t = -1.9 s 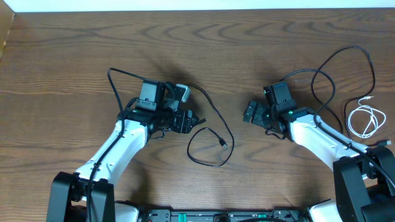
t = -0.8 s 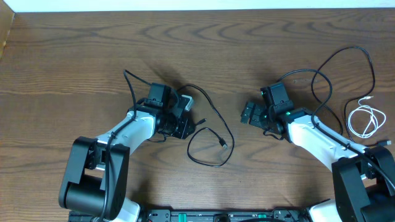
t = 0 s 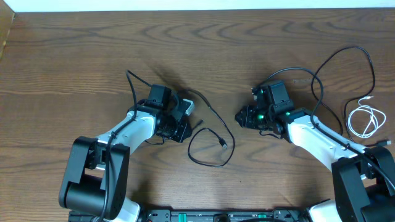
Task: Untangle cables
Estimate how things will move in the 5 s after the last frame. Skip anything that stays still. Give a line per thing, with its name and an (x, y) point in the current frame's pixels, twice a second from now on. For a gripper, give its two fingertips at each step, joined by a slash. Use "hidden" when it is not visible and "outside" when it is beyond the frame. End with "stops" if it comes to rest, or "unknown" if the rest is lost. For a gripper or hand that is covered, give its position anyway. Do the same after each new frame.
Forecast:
short black cable: (200, 127) (198, 130) (198, 132) (196, 136) (195, 139) (194, 141) stops
robot's left gripper: (189, 133)/(191, 134) (189, 134)/(190, 134) (191, 135)/(192, 135) (198, 143)/(199, 144) (199, 148)/(199, 148) (205, 148)/(209, 147) (197, 140)/(210, 137) (176, 143)/(187, 141) (175, 158)/(187, 150) (180, 170)/(193, 157) (183, 167)/(196, 153)
robot's right gripper: (236, 117)/(244, 119) (237, 138)/(241, 139) (231, 149)/(234, 149) (228, 142)/(229, 142) (227, 140)/(228, 140) (224, 143)/(227, 144) (223, 142)/(230, 143) stops

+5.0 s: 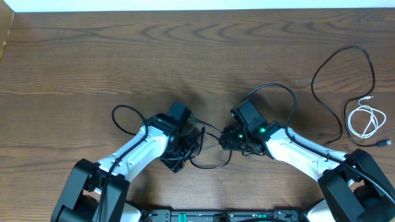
short black cable: (195, 143) (198, 147) (199, 148) (198, 148) (198, 148) (197, 148) (191, 147) (187, 143) (192, 128) (202, 114) (204, 111)
robot's left gripper: (183, 167)/(196, 153) (191, 171)/(201, 161) (196, 163)/(206, 158) (191, 149)/(202, 146) (168, 144)/(187, 137) (151, 143)/(177, 135) stops
robot's right gripper: (220, 141)/(232, 143) (220, 141)/(232, 143) (218, 137)/(233, 138) (216, 136)/(236, 134) (209, 151)/(236, 148) (206, 154)/(234, 154) (197, 152)/(215, 155) (210, 150)/(224, 153) (226, 116)/(226, 116) (224, 95)/(252, 99) (210, 107)/(220, 106)

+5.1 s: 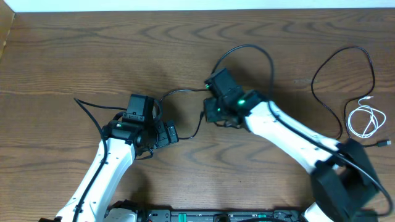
short black cable: (204, 111) (204, 111) (207, 110) (214, 109) (220, 109) (222, 109) (223, 109) (224, 108) (224, 109) (225, 112) (233, 110)
robot's right gripper: (206, 111)/(215, 110) (192, 126)/(198, 127) (200, 119)/(200, 119) (222, 105)/(222, 105) (230, 104)/(234, 103) (224, 106)/(239, 103) (221, 110)/(236, 108) (223, 111)/(237, 111) (229, 114)/(229, 114) (222, 116)/(222, 116) (226, 102)/(226, 102)

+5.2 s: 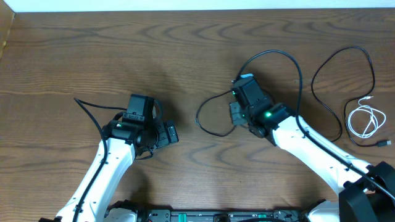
short black cable: (237, 109) (242, 110) (244, 110) (253, 113) (240, 124) (220, 134) (236, 120) (239, 113) (240, 113) (240, 113) (243, 116)
robot's right gripper: (241, 105)/(241, 105) (254, 114)/(254, 114) (252, 117)/(270, 115) (269, 120)/(271, 121) (251, 124)/(251, 124) (222, 132)/(222, 132) (246, 118)/(246, 118) (252, 112)/(254, 112) (236, 110)/(251, 108) (209, 104)/(234, 99) (215, 109)/(241, 104)

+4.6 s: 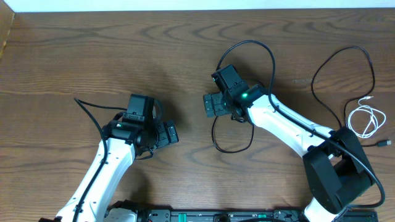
short black cable: (240, 113) (244, 116) (247, 118) (254, 116) (281, 96) (340, 70) (345, 82) (303, 105) (296, 115) stops
robot's right gripper: (208, 103)/(236, 98) (218, 115)/(241, 110) (230, 114)/(231, 113) (237, 113)/(237, 113) (270, 73)/(270, 73) (371, 22)/(371, 22) (352, 50)/(352, 50) (312, 86)/(313, 86) (293, 89)/(327, 96) stops

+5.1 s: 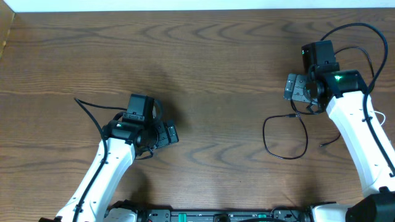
robot's left gripper: (149, 143)/(176, 134) (149, 143)/(176, 135) (149, 143)/(176, 135) (143, 138)/(171, 131) stops
robot's right gripper: (293, 89)/(327, 96) (293, 89)/(327, 96) (293, 89)/(327, 96) (293, 89)/(327, 96) (293, 89)/(327, 96) (293, 89)/(327, 96) (293, 89)/(327, 96) (295, 87)/(330, 95) (329, 87)/(371, 100) (355, 110)/outside (339, 142)/(383, 156)

